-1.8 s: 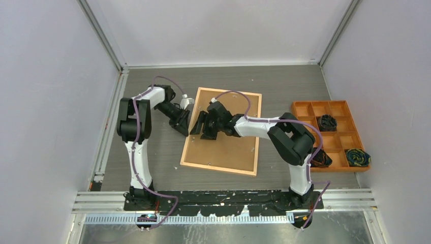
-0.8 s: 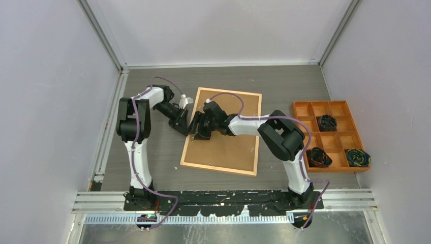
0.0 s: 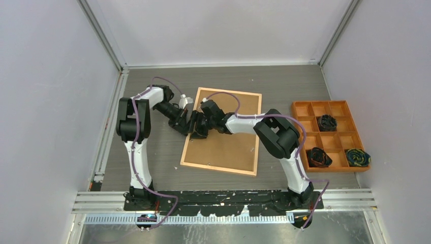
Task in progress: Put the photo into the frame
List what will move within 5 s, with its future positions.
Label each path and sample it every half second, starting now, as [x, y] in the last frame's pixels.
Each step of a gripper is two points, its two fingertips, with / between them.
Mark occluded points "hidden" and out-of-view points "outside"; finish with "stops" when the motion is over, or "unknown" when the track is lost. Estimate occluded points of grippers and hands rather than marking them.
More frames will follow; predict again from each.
robot's left gripper: [187, 135]/[188, 135] [187, 133]/[187, 133] [191, 118]/[192, 118] [192, 119]/[192, 118] [193, 119]/[193, 119] [193, 120]/[193, 120] [193, 120]/[193, 120] [189, 123]/[189, 123] [186, 139]/[187, 139] [190, 147]/[192, 148] [207, 160]/[210, 163]
robot's right gripper: [182, 134]/[190, 138] [186, 129]/[195, 134] [203, 102]/[212, 109] [198, 102]/[207, 108] [193, 104]/[201, 109] [193, 103]/[200, 109] [192, 103]/[200, 109] [211, 97]/[221, 108] [263, 96]/[273, 110] [237, 89]/[248, 101] [209, 85]/[222, 94]

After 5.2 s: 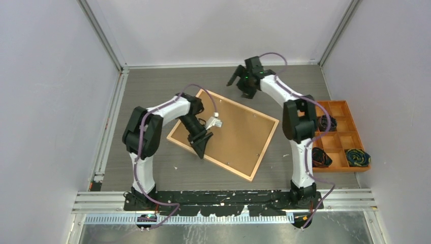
robot's left gripper: [201, 153]/[203, 157] [168, 107]/[172, 108] [177, 122]/[178, 121] [177, 126]/[178, 126] [177, 140]/[178, 140] [178, 123]/[180, 122] [180, 126]/[181, 125] stops
robot's right gripper: [228, 86]/[242, 95] [257, 110]/[272, 122] [258, 129]/[272, 142] [259, 124]/[271, 137] [262, 106]/[274, 119] [205, 106]/[216, 115] [189, 114]/[198, 121] [183, 113]/[191, 121] [181, 114]/[189, 121] [181, 114]/[189, 121] [180, 118]/[189, 125]

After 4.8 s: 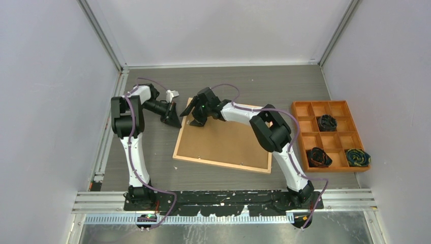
wooden picture frame with photo: [226, 133] [226, 133] [226, 133] [226, 133] [226, 133] [226, 133] [226, 133] [226, 133] [226, 133] [235, 139] [229, 135]
robot's left gripper: [181, 127]/[182, 127] [182, 127]/[182, 127] [182, 127]/[182, 127] [182, 127]/[182, 127] [182, 127]/[182, 127] [181, 127]/[182, 127] [171, 123]/[175, 123] [168, 138]/[173, 139] [166, 139]/[172, 145] [166, 135]/[169, 152] [173, 132]/[171, 153]
robot's right gripper: [181, 117]/[190, 124] [180, 117]/[190, 124] [180, 116]/[189, 123] [180, 116]/[188, 122] [180, 115]/[188, 122] [180, 115]/[188, 121] [200, 141]/[213, 137] [211, 166]/[219, 156] [214, 165]/[219, 158] [212, 161]/[213, 160] [201, 152]/[202, 151]

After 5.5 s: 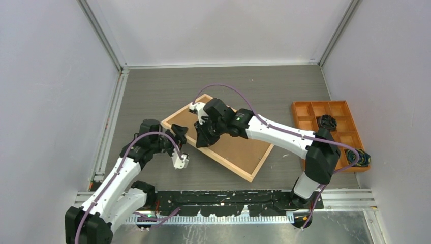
robot's left gripper: [187, 129]/[183, 139] [185, 123]/[183, 130] [183, 121]/[182, 128] [183, 121]/[182, 125] [184, 116]/[182, 124] [154, 83]/[167, 105] [144, 92]/[161, 109] [167, 115]/[169, 136] [158, 119]/[162, 140] [156, 120]/[163, 140] [168, 130]/[170, 150]
robot's right gripper: [198, 145]/[199, 144] [203, 134]/[212, 125] [212, 146]/[221, 131] [215, 155]/[223, 139] [224, 145]/[229, 134] [206, 125]/[214, 115] [212, 99]/[219, 96] [199, 147]/[210, 140] [185, 153]/[193, 147] [189, 152]/[192, 150] [195, 155]/[196, 154]

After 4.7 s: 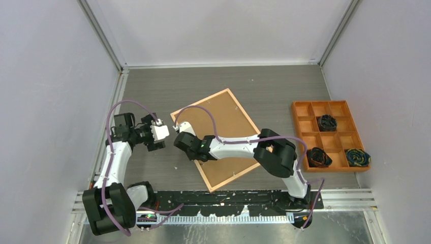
wooden picture frame with photo: [221, 137] [221, 136] [221, 133] [220, 131] [214, 127] [209, 125] [207, 125] [197, 124] [199, 118] [213, 115] [216, 115]
robot's left gripper: [158, 121]/[164, 141] [175, 128]/[174, 146] [186, 124]/[183, 134] [186, 125]/[185, 128] [180, 120]/[179, 123] [179, 120]/[178, 124] [179, 120]/[178, 124] [168, 91]/[176, 115] [134, 64]/[153, 84] [141, 87]/[157, 99] [142, 110]/[157, 117]
robot's right gripper: [192, 151]/[192, 151] [193, 152]/[195, 151] [197, 151]/[198, 150] [201, 142]/[216, 129] [206, 150]/[220, 128] [215, 155]/[221, 135] [219, 141]/[220, 135] [206, 133]/[209, 128] [208, 109]/[212, 107] [236, 110]/[239, 111] [241, 120]/[244, 122]

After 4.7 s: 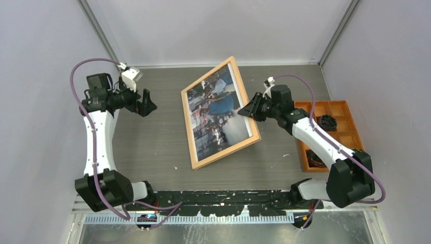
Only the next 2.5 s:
robot's left gripper: [141, 97]/[156, 106] [144, 115]/[159, 122] [146, 119]/[160, 126] [145, 118]/[161, 123] [145, 128]/[161, 125] [148, 118]/[164, 117]
robot's right gripper: [240, 113]/[243, 114] [240, 123]/[242, 125] [234, 119]/[241, 128] [255, 125]/[270, 133] [287, 115]/[305, 124] [297, 116]/[314, 126]

